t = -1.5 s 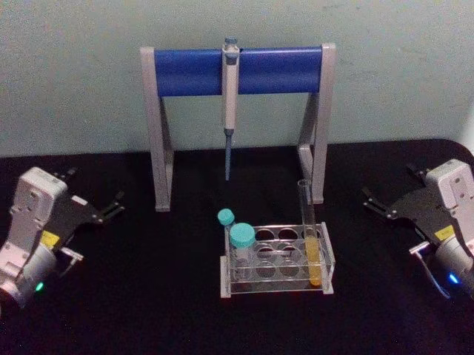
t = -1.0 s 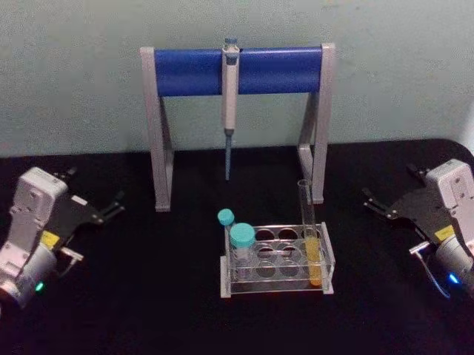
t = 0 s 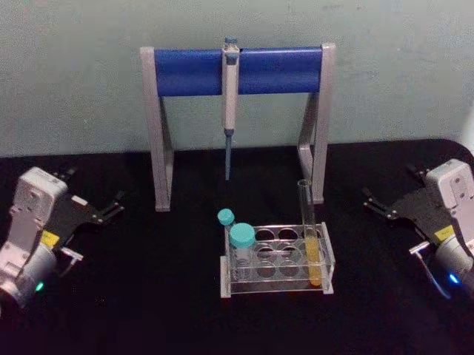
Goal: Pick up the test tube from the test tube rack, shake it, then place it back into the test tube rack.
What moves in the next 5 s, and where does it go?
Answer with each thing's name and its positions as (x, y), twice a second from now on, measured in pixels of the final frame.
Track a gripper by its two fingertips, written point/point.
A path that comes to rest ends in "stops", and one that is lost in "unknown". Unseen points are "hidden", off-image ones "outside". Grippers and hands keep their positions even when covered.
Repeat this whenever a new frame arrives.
robot's right gripper: (368, 190)/(410, 166) (373, 183)/(416, 158) (369, 185)/(411, 158) (338, 207)/(376, 175) (307, 220)/(340, 187) (299, 218)/(330, 188) (294, 220)/(324, 190) (292, 222)/(321, 192) (292, 222)/(321, 192) (295, 217)/(317, 194) (303, 210)/(312, 202)

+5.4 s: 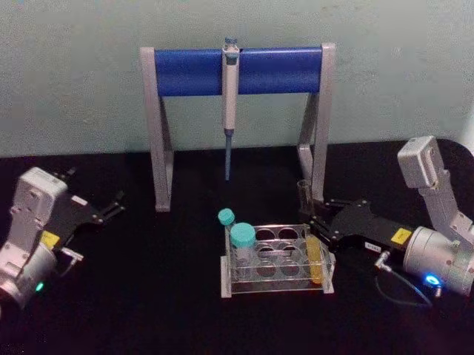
glass test tube with yellow liquid: (310, 231) (311, 224) (315, 204) (327, 163) (319, 142) (309, 157) (330, 177) (355, 146) (325, 139) (331, 141) (338, 142)
robot's right gripper: (304, 210)/(311, 202) (304, 209)/(311, 202) (312, 182)/(319, 174) (327, 137)/(336, 129) (323, 119)/(332, 112) (308, 129)/(316, 122) (330, 156)/(338, 148) (352, 127)/(362, 119) (330, 118)/(338, 112) (307, 155)/(313, 148) (336, 151)/(344, 142)

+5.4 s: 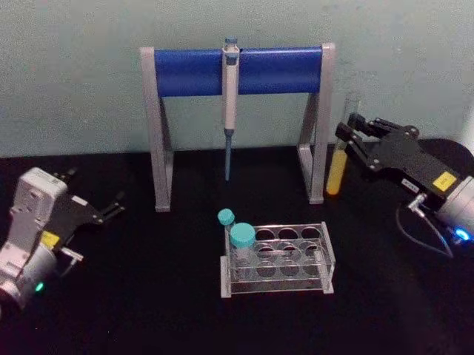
glass test tube with yellow liquid: (343, 143) (317, 149) (325, 149) (341, 147) (342, 147) (319, 152) (320, 172) (323, 192) (322, 204) (321, 211) (319, 217)
robot's right gripper: (344, 123)/(353, 115) (324, 122)/(331, 115) (308, 161)/(314, 152) (345, 150)/(352, 141) (349, 118)/(358, 111) (320, 128)/(328, 121) (322, 154)/(329, 145) (323, 172)/(330, 164) (321, 184)/(327, 176) (317, 192)/(324, 183) (315, 199)/(322, 190)

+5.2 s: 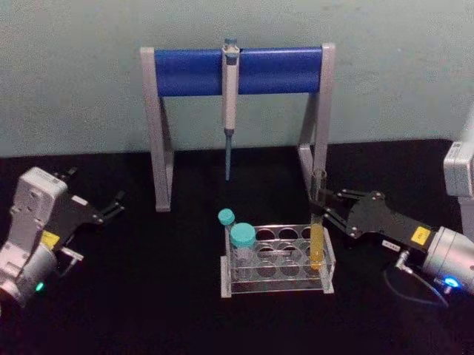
glass test tube with yellow liquid: (318, 220) (316, 226) (316, 230) (316, 234) (315, 234) (315, 234) (315, 234) (312, 233) stops
robot's right gripper: (315, 200)/(321, 192) (313, 205)/(319, 197) (313, 211)/(319, 203) (313, 214)/(319, 206) (313, 215)/(319, 207) (313, 215)/(319, 207) (313, 215)/(319, 207) (307, 220)/(321, 203) (303, 228)/(328, 195) (302, 226)/(329, 192) (356, 164)/(399, 140)

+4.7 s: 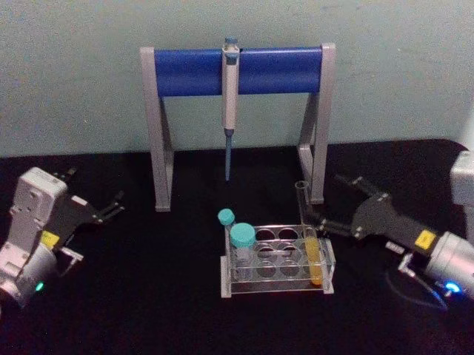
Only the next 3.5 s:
robot's right gripper: (310, 212)/(338, 178) (372, 171)/(419, 152) (369, 196)/(413, 179) stops

